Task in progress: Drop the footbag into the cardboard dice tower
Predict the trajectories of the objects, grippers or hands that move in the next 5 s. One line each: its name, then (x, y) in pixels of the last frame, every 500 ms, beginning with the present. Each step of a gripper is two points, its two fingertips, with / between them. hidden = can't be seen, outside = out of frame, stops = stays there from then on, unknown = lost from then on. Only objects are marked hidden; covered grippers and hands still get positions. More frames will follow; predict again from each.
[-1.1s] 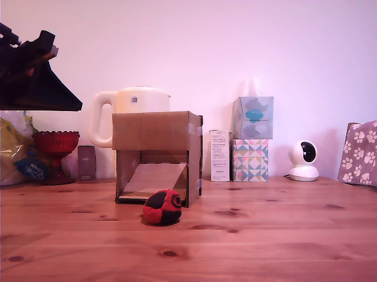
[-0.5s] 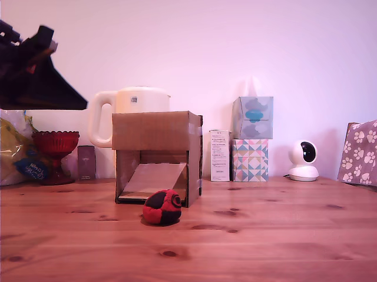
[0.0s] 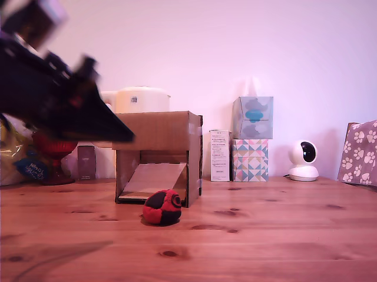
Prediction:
red and black footbag: (162, 207) (162, 207) (162, 207) (162, 207) (150, 146) (139, 85) (131, 41) (150, 75) (155, 107) (157, 181) (148, 200)
black robot gripper: (132, 137)/(134, 139) (151, 172)/(153, 173) (151, 185)/(185, 186) (152, 212)/(179, 219) (143, 151)/(166, 158) (135, 90)/(152, 98) (127, 46)/(144, 53) (146, 80)/(160, 87) (148, 94)/(165, 100) (140, 95)/(165, 92) (129, 82)/(139, 79)

